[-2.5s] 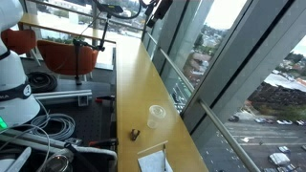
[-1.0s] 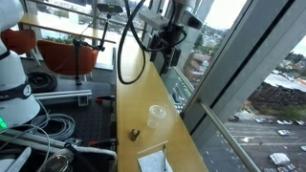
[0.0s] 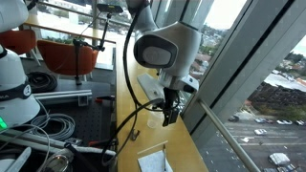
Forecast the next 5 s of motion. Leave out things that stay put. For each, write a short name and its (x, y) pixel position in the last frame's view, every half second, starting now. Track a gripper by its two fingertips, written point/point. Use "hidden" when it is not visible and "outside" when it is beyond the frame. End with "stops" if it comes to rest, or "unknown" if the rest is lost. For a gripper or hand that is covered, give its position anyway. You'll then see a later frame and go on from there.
white straw: (153, 147) (153, 147) (153, 147) (153, 147) (153, 147) (153, 147) (152, 146) (151, 143) (146, 122) (145, 96) (155, 82)
clear plastic cup with lid: (155, 117) (155, 117) hidden hidden hidden hidden hidden hidden hidden (157, 108) (157, 108)
gripper: (165, 125)/(155, 110) (163, 127)/(154, 112) (166, 140)/(157, 125) (163, 142)/(155, 129) (163, 145)/(156, 132) (159, 145)/(155, 136) (158, 142)/(157, 141) (157, 142)/(157, 142) (151, 124)/(151, 124) (148, 99)/(148, 98) (159, 80)/(159, 80)

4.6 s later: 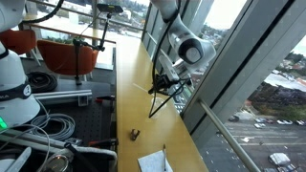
white straw: (145, 90) (157, 80) (158, 84) (159, 90) (160, 94) (158, 93) (157, 93) (156, 95) (156, 97) stops
gripper: (150, 93)/(150, 93) (161, 82)/(161, 82) (161, 93)/(161, 93) (161, 92)/(161, 92) (161, 98)/(161, 98) (157, 97)/(157, 97) (156, 95)/(156, 95) (156, 97)/(156, 97) (156, 99)/(156, 99) (155, 100)/(155, 100) (156, 102)/(157, 102)

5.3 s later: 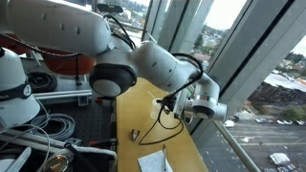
gripper: (156, 102)/(157, 102) (157, 102)/(157, 102) (158, 102)/(158, 102) (157, 103)/(158, 101) (157, 105)/(162, 96) (159, 100)/(163, 87) (165, 86)/(163, 72) (174, 95)/(166, 80) (176, 95)/(167, 80) (171, 97)/(163, 82) (166, 100)/(156, 88)

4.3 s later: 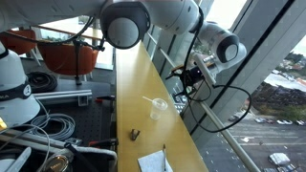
gripper: (174, 96)/(166, 81) (167, 100)/(158, 87) (162, 95)/(151, 86) (158, 92)/(145, 84) (159, 92)/(146, 85) (153, 90)/(140, 85) (153, 92)/(139, 88) (154, 97)/(140, 95) (154, 97)/(141, 96) (156, 97)/(142, 97) (159, 98)/(146, 98)

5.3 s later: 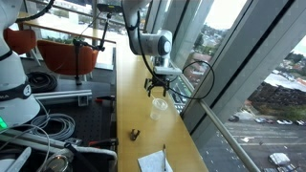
white straw: (157, 101) (161, 100) (161, 100) (161, 100) (161, 100) (161, 100) (161, 100) (161, 98) (165, 93) (170, 87) (167, 100)
gripper: (164, 96)/(150, 97) (175, 95)/(162, 96) (172, 92)/(159, 92) (167, 90)/(154, 87) (168, 94)/(155, 92) (166, 96)/(157, 95) (163, 98)/(161, 98) (163, 97)/(162, 97) (170, 85)/(170, 85) (182, 67)/(181, 67) (174, 92)/(174, 92)

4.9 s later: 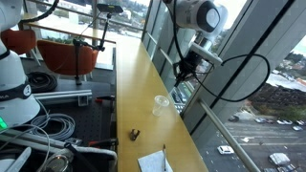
white straw: (168, 97) (160, 119) (159, 118) (155, 122) (150, 126) (146, 131) (145, 138) stops
gripper: (176, 87)/(175, 87) (169, 115)/(169, 114) (167, 116)/(167, 116) (161, 116)/(161, 116) (163, 119)/(163, 119) (163, 123)/(161, 119) (174, 122)/(166, 112) (166, 125)/(157, 115) (161, 127)/(152, 117) (176, 125)/(165, 119) (178, 116)/(167, 112)

